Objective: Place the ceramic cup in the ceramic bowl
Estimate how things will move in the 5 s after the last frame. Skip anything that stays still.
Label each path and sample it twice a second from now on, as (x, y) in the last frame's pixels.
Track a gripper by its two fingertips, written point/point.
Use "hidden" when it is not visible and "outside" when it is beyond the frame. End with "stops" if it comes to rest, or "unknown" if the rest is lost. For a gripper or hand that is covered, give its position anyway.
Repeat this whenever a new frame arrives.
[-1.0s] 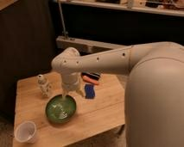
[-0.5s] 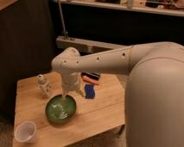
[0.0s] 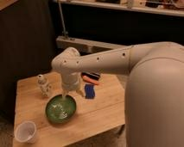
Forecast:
robot's right gripper: (65, 97)/(82, 95) (65, 97)/(82, 95) (65, 97)/(82, 95) (65, 97)/(82, 95) (65, 97)/(82, 95) (61, 98)/(79, 95) (44, 107)/(64, 101) (39, 111)/(57, 106) (31, 120)/(50, 113) (27, 127)/(46, 118) (26, 129)/(45, 119)

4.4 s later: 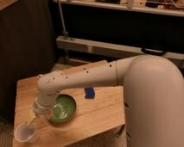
translucent white cup: (26, 132) (26, 133) (25, 133) (25, 133) (14, 126) (28, 103) (47, 86) (62, 88) (60, 96) (60, 102) (60, 104)
robot's right gripper: (27, 127)/(46, 117) (26, 128)/(45, 119) (27, 129)/(43, 121) (30, 129)/(33, 128) (23, 123)/(25, 122) (36, 100)/(38, 100) (55, 82)/(57, 82) (71, 86)/(72, 86) (67, 95)/(69, 94) (66, 100)/(69, 100) (58, 103)/(73, 102)

